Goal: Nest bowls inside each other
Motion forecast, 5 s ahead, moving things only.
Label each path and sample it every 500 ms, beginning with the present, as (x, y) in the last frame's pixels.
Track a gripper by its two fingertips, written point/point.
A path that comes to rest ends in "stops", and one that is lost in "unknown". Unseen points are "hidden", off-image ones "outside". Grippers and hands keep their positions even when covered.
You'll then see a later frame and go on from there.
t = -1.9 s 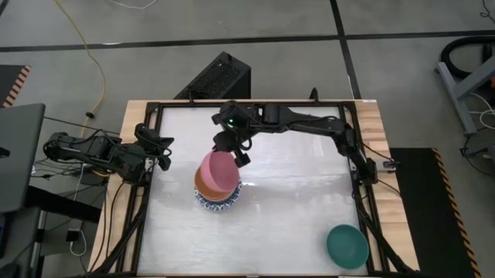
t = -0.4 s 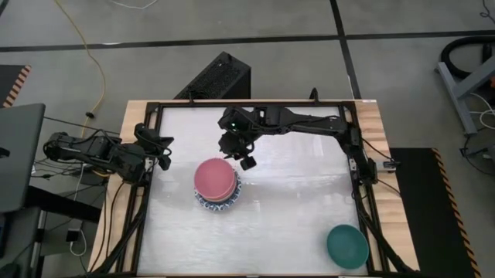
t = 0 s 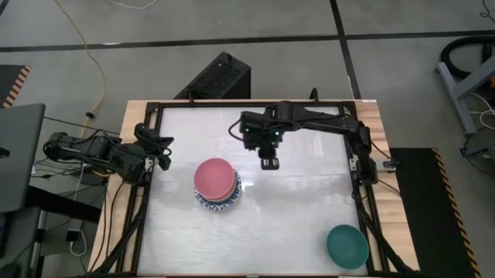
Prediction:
dark green bowl: (347, 246) (347, 246) (347, 246) (347, 246) (347, 246) (347, 246) (349, 248) (349, 248) (349, 249) (338, 242) (315, 226)
robot's right gripper: (259, 158)/(258, 150) (305, 177)/(306, 171) (334, 197)/(337, 192) (340, 222)/(343, 214) (344, 225)/(347, 214) (344, 226)/(347, 214) (342, 227)/(345, 215) (343, 229)/(345, 217) (348, 234)/(348, 222) (345, 228)/(345, 227) (317, 213)/(317, 213)

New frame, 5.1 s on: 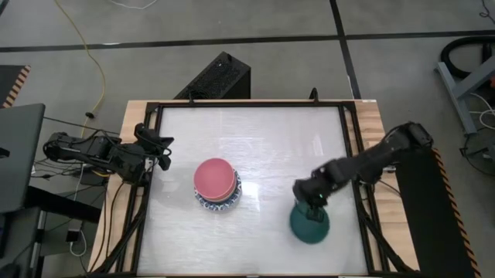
dark green bowl: (309, 222) (287, 181) (268, 171) (249, 162) (233, 160) (223, 169) (221, 171) (219, 173) stops
robot's left gripper: (175, 139)/(175, 139) (175, 139)/(175, 139) (175, 139)/(175, 139) (175, 139)/(175, 139) (175, 139)/(175, 139) (175, 139)/(175, 139) (175, 138)/(175, 138) (174, 137)/(174, 137) (178, 139)/(178, 139) (205, 153)/(205, 153) (214, 160)/(214, 160)
robot's right gripper: (311, 207)/(311, 207) (290, 167)/(290, 167) (268, 151)/(268, 151) (250, 143)/(250, 143) (228, 140)/(228, 140) (216, 152)/(216, 152) (215, 155)/(215, 155) (219, 156)/(218, 153) (224, 157)/(220, 147) (242, 144)/(237, 133) (250, 145)/(246, 135)

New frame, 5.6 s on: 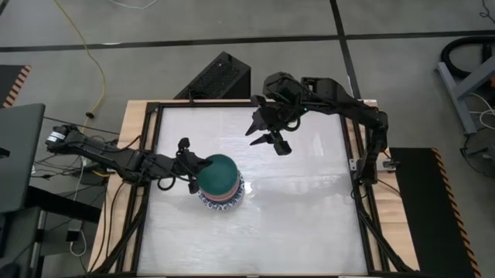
robot's left gripper: (213, 162)/(213, 162) (213, 165)/(213, 165) (211, 169)/(211, 169) (211, 169)/(211, 169) (208, 161)/(208, 161) (187, 163)/(187, 163) (186, 167)/(186, 167) (187, 173)/(187, 173) (178, 161)/(178, 161) (188, 174)/(188, 174) (187, 189)/(187, 189)
robot's right gripper: (251, 145)/(247, 135) (249, 166)/(243, 159) (230, 156)/(227, 152) (232, 160)/(229, 156) (242, 153)/(239, 148) (297, 148)/(294, 143) (302, 159)/(300, 153) (299, 156)/(299, 151) (308, 151)/(308, 146) (313, 154)/(313, 149) (309, 168)/(308, 164)

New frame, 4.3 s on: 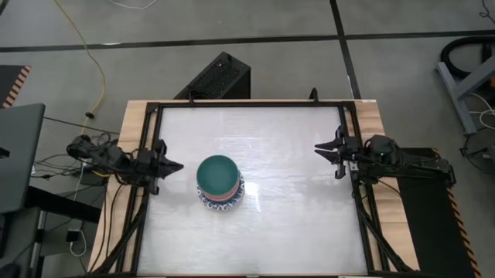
robot's left gripper: (182, 165)/(182, 165) (188, 186)/(188, 186) (185, 194)/(185, 194) (185, 194)/(185, 194) (191, 183)/(191, 183) (192, 181)/(192, 181) stops
robot's right gripper: (312, 151)/(312, 146) (308, 164)/(308, 160) (309, 170)/(309, 165) (308, 163)/(308, 158) stops

